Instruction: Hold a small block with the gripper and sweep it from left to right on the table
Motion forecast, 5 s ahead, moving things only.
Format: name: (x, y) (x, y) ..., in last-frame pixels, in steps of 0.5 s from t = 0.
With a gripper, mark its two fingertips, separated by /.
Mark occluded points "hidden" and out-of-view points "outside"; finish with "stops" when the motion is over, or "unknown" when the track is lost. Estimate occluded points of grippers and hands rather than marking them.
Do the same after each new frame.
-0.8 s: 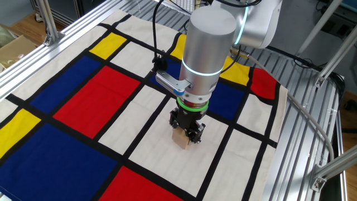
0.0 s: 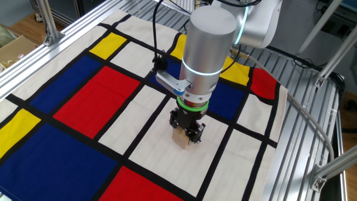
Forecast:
black robot gripper: (178, 130)/(191, 140) (178, 130)/(191, 140) (178, 130)/(191, 140) (178, 130)/(191, 140) (178, 130)/(191, 140) (178, 130)/(191, 140) (177, 130)/(191, 142) (173, 128)/(193, 145) (172, 125)/(191, 141) (170, 121)/(190, 137) (169, 118)/(189, 134)

